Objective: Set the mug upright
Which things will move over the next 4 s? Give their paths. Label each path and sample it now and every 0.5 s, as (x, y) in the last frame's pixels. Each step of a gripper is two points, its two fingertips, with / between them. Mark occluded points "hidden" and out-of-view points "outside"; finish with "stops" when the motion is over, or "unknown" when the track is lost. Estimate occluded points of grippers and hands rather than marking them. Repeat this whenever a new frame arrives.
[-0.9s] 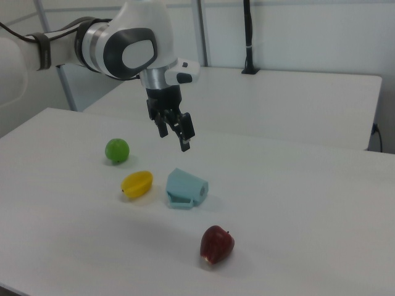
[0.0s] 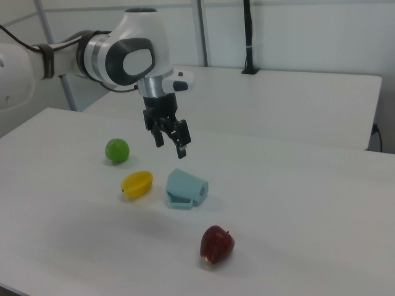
light blue mug: (186, 188) (186, 188) (189, 190) (191, 191) (189, 187) (182, 175) (177, 171) (175, 176) (174, 181)
black robot gripper: (160, 146)/(182, 157) (164, 164)/(184, 169) (170, 171)/(187, 174) (177, 177)/(191, 179) (180, 177)/(191, 178) (181, 170)/(188, 171) (181, 167)/(185, 169) (181, 172)/(185, 174) (181, 176)/(185, 178)

